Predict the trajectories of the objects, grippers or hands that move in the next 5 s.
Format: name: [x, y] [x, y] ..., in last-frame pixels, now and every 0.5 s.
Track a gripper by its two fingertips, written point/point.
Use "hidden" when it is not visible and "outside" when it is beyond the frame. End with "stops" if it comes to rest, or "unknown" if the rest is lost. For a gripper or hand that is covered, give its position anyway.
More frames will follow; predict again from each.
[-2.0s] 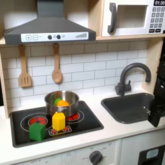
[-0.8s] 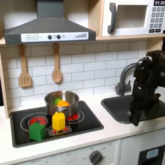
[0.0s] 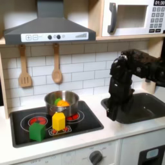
gripper: [110, 119]/[121, 112] [97, 112]/[108, 105] [87, 106]/[98, 98] [86, 95]/[98, 86] [84, 83]/[96, 74] [75, 79]/[87, 70] [63, 87]/[75, 78] [64, 102]/[76, 92] [79, 110]/[91, 101] [102, 113]/[114, 103] [126, 107]/[138, 99]

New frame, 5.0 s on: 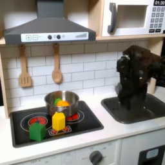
gripper: [126, 107]/[138, 99] [125, 86]/[136, 78] [107, 76]/[118, 68] [98, 81]/[111, 73] [92, 82]/[100, 76] [90, 78]/[90, 78] [84, 70]/[84, 70] [75, 65]/[75, 65] [65, 60]/[65, 60] [61, 53]/[61, 53] [62, 50]/[62, 50]

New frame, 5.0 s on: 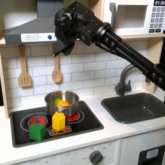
gripper: [62, 50]/[62, 50] [61, 45]/[61, 45] [60, 40]/[60, 40] [58, 38]/[58, 38] [55, 37]/[55, 37] [56, 34]/[56, 34] [58, 36]/[58, 36] [73, 47]/[73, 47] [87, 67]/[87, 67] [101, 83]/[101, 83] [119, 91]/[119, 91]

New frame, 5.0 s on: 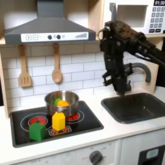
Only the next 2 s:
gripper: [119, 91]/[119, 91] [137, 106]/[138, 105] [134, 106]/[144, 102] [133, 107]/[145, 101] [133, 107]/[145, 101]

